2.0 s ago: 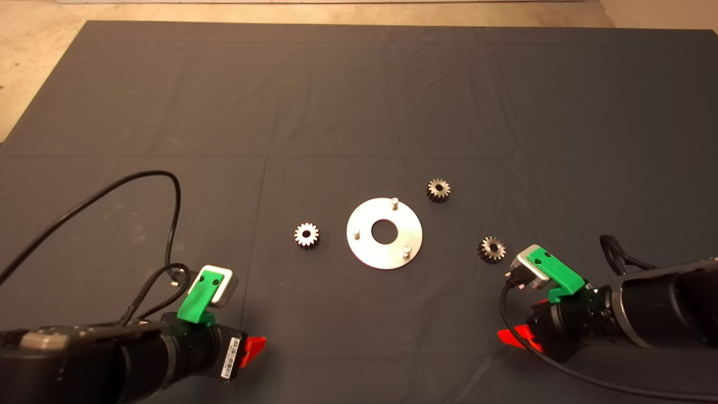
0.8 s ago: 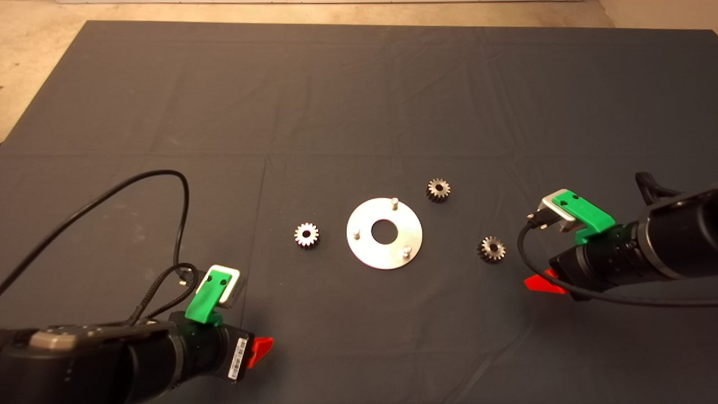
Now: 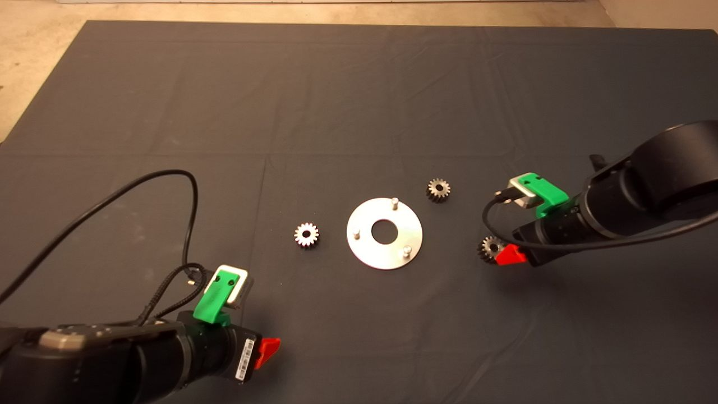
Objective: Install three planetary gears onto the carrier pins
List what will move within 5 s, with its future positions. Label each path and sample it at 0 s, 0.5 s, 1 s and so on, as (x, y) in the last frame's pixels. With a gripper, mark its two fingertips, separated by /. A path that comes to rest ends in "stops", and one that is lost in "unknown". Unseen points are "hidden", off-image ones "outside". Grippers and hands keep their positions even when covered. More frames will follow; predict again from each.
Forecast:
robot's right gripper: (498, 264)/(531, 250) (492, 274)/(524, 260) (495, 266)/(527, 253) (494, 270)/(526, 258) (494, 271)/(526, 259) (494, 268)/(525, 255) (488, 266)/(518, 250) (486, 279)/(516, 263) (486, 272)/(516, 257) (485, 265)/(515, 250) (485, 260)/(514, 245)

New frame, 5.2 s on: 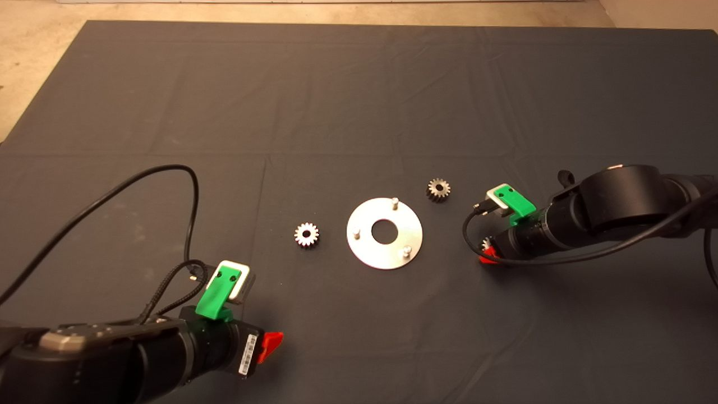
small steel gear: (491, 249) (491, 249) (491, 249) (492, 248) (471, 234) (447, 220) (424, 205) (405, 230) (435, 247) (426, 247) (418, 246)
robot's right gripper: (485, 257)/(513, 243) (481, 255)/(505, 244) (484, 254)/(504, 244) (486, 253)/(502, 245) (486, 253)/(501, 246) (476, 245)/(491, 238) (419, 211)/(434, 202) (401, 235)/(416, 224) (432, 253)/(447, 240) (421, 254)/(436, 242) (412, 246)/(427, 234)

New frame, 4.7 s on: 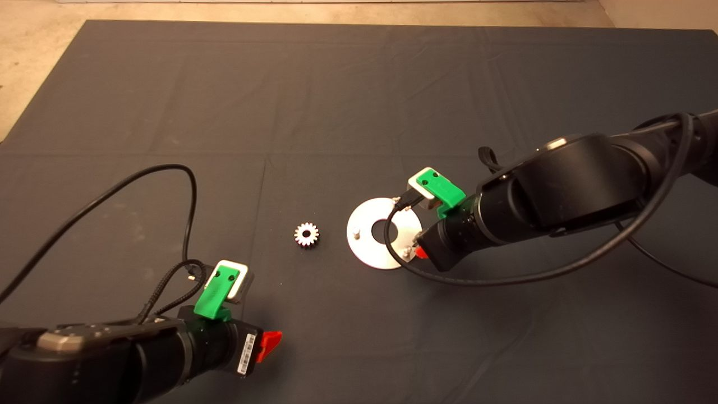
small steel gear: (424, 245) (416, 247) (408, 249) stops
robot's right gripper: (420, 249)/(435, 238) (409, 249)/(424, 238) (403, 254)/(417, 242) (405, 252)/(419, 240) (406, 254)/(419, 241) (406, 254)/(420, 242) (407, 250)/(421, 238) (403, 249)/(417, 237) stops

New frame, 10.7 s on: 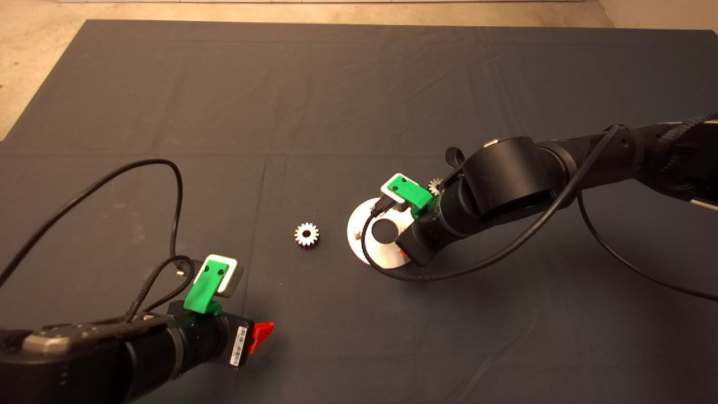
robot's right gripper: (404, 248)/(417, 235) (404, 250)/(417, 237) (404, 254)/(417, 241) (404, 254)/(417, 242) (405, 253)/(417, 241) (405, 253)/(418, 241) (404, 253)/(418, 240) (402, 255)/(421, 237) (396, 244)/(420, 221) (419, 211)/(446, 190) (447, 199)/(480, 181)

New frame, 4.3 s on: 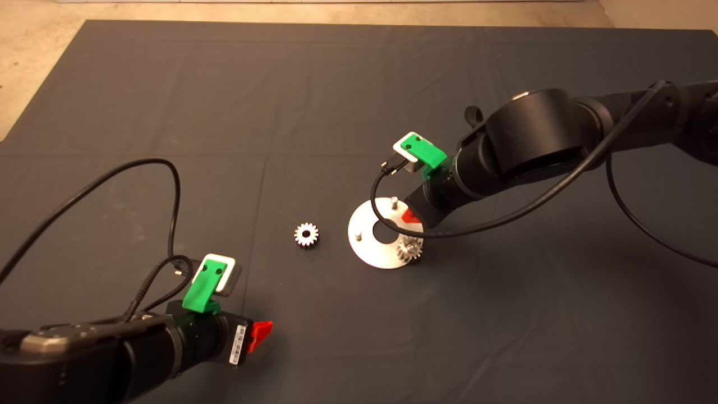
robot's right gripper: (406, 216)/(431, 194) (454, 199)/(487, 181) (443, 203)/(475, 184) (441, 211)/(471, 196) (442, 205)/(472, 192) (437, 206)/(466, 192) (440, 201)/(469, 186) (442, 199)/(471, 185) (437, 199)/(466, 185) (426, 200)/(454, 184) (429, 199)/(457, 182)

